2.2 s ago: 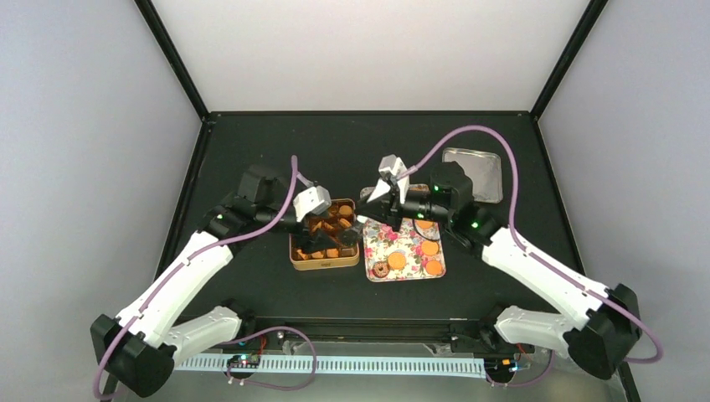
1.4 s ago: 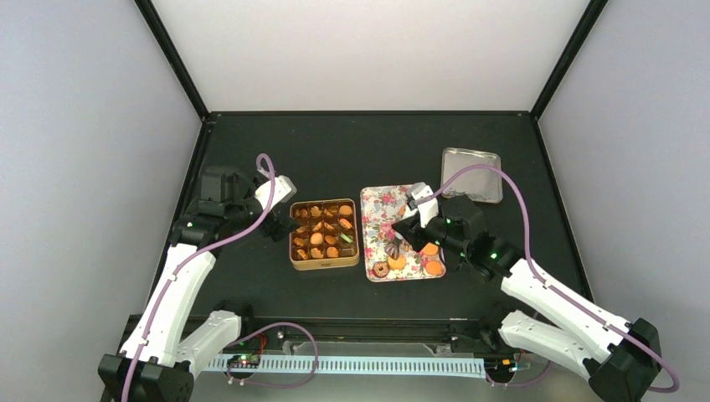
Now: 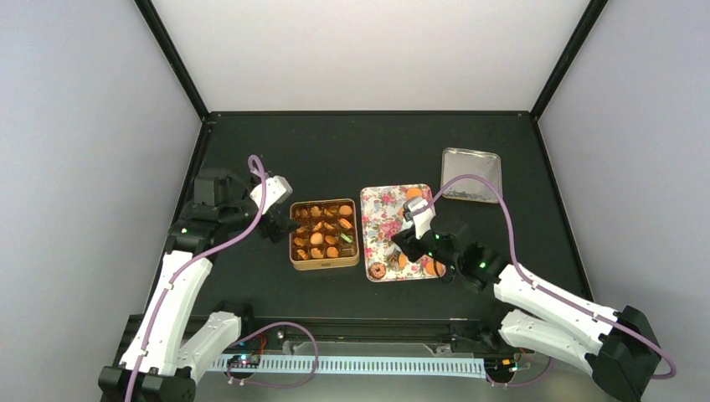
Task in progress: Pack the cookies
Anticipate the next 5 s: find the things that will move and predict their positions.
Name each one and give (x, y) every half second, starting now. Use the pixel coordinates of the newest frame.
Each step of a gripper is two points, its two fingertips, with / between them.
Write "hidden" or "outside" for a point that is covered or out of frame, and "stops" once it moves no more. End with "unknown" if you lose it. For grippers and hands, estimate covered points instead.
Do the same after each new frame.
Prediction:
metal tongs: (404, 244) (399, 232) (353, 230) (346, 230) (346, 228) (345, 226) (343, 228) (345, 229) (348, 230) (342, 221) (341, 227)
round orange cookie: (402, 260) (396, 246) (354, 243) (348, 244) (347, 246) stops
left gripper: (300, 224)/(293, 232) (291, 220)/(278, 234) (283, 219)/(268, 234) stops
right gripper: (393, 238)/(406, 247) (391, 223)/(403, 233) (347, 221)/(358, 228) (339, 220)/(351, 227) (338, 218)/(350, 224) (337, 216)/(349, 221) (335, 220)/(348, 224) (338, 222)/(350, 225) (341, 223)/(354, 227) (335, 214)/(348, 217) (334, 220)/(347, 223)

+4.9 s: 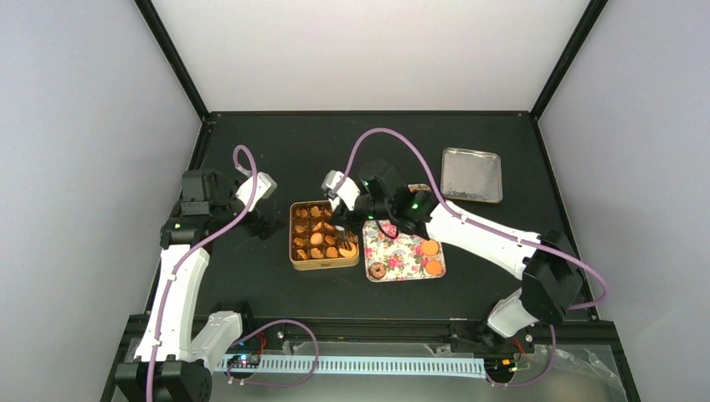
metal tongs: (341, 227) (347, 230) (349, 228) (351, 227) (349, 227) (348, 225) (349, 231) (347, 236) (347, 231) (347, 230) (355, 221)
round orange cookie: (347, 250) (351, 252) (351, 253) (351, 253) (351, 253) (351, 253) (352, 253) (352, 254) (352, 251) (352, 249) (357, 239)
right gripper: (333, 220)/(346, 223) (338, 223)/(352, 225) (340, 222)/(353, 225) (342, 221)/(355, 224) (341, 221)/(354, 224) (339, 220)/(353, 223) (341, 223)/(354, 226) (338, 229)/(352, 232) (338, 225)/(352, 227) (338, 222)/(352, 225) (346, 212)/(360, 215)

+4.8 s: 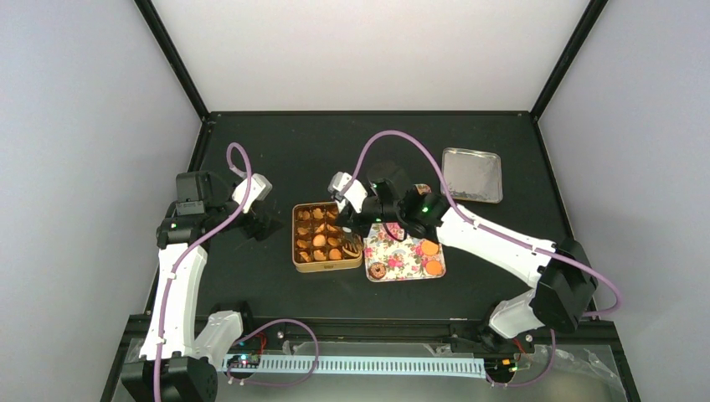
metal tongs: (347, 229) (371, 204) (388, 217) (401, 223) (413, 228) (426, 233) (433, 236) (440, 239) (434, 242) (430, 246) (421, 246)
round orange cookie: (352, 248) (367, 222) (386, 235) (387, 238) stops
round orange cookie: (434, 268) (434, 268) (434, 268) (434, 268) (434, 268) (434, 268) (434, 268) (434, 268) (434, 268) (430, 268) (419, 265)
right gripper: (338, 221)/(352, 223) (363, 194)/(377, 200) (379, 206)/(394, 212) (395, 212)/(407, 219) (410, 217)/(421, 226) (425, 223)/(434, 233) (432, 225)/(441, 235) (437, 227)/(447, 236) (432, 229)/(442, 238) (427, 233)/(437, 241) (418, 233)/(428, 240)

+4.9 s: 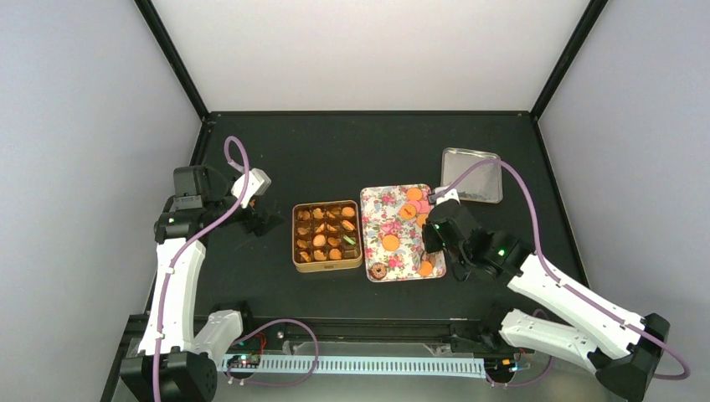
metal tongs: (427, 249) (384, 226) (351, 223) (351, 225) (353, 224) (372, 222) (409, 224) (411, 230) (405, 228) stops
round orange cookie: (425, 268) (381, 244) (351, 244) (351, 250) stops
right gripper: (423, 237)/(433, 243) (384, 213)/(394, 222) (347, 212)/(358, 220) (347, 213)/(358, 221) (349, 213)/(360, 221) (369, 209)/(381, 216) (403, 203)/(418, 208) (399, 196)/(422, 200) (412, 170)/(433, 178) (435, 163)/(450, 172) (433, 172)/(447, 180)

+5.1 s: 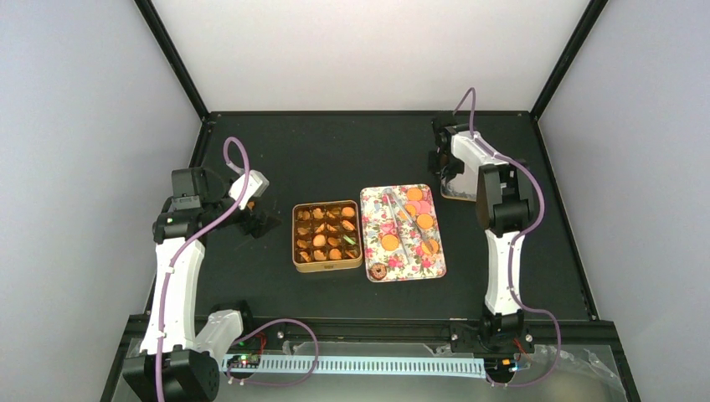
square tin lid: (472, 175) (458, 175) (445, 174) (396, 201) (359, 222) (349, 231) (316, 211) (249, 157) (225, 138) stops
left gripper: (282, 220)/(261, 237) (284, 220)/(263, 237) (286, 221)/(266, 237) (304, 205)/(298, 231) (324, 205)/(326, 233) (339, 223)/(339, 243) (341, 227)/(341, 243) (305, 203)/(300, 216) (251, 157)/(242, 170) (228, 142)/(229, 156) (210, 142)/(216, 152)
right gripper: (434, 172)/(446, 181) (427, 170)/(437, 178) (421, 169)/(427, 174) (385, 197)/(392, 203) (358, 221)/(364, 227) (349, 231)/(356, 238) (346, 230)/(357, 240) (358, 215)/(374, 228) (373, 208)/(389, 223) (370, 210)/(384, 225) (363, 212)/(377, 226)

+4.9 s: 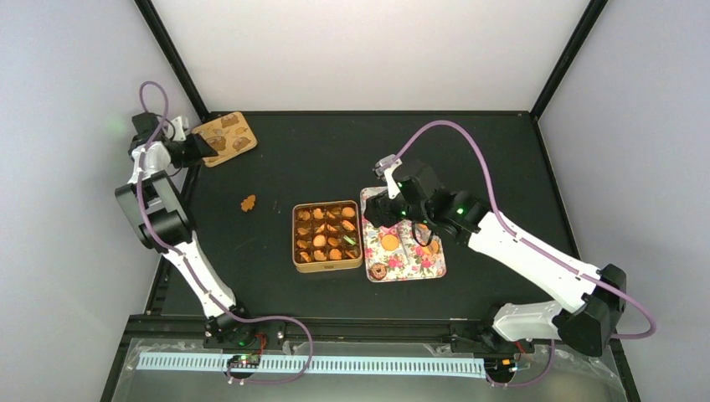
square tin lid: (226, 139) (226, 139) (226, 139) (226, 139) (226, 139) (226, 139) (227, 141) (227, 155) (228, 172) (230, 180) (231, 188)
left gripper: (211, 144)/(217, 154) (208, 133)/(211, 140) (206, 130)/(209, 139) (204, 135)/(210, 147) (205, 137)/(208, 151) (214, 142)/(214, 159) (220, 146)/(216, 162) (226, 160)/(218, 176) (227, 175)/(218, 191) (224, 180)/(217, 197) (221, 185)/(217, 203)

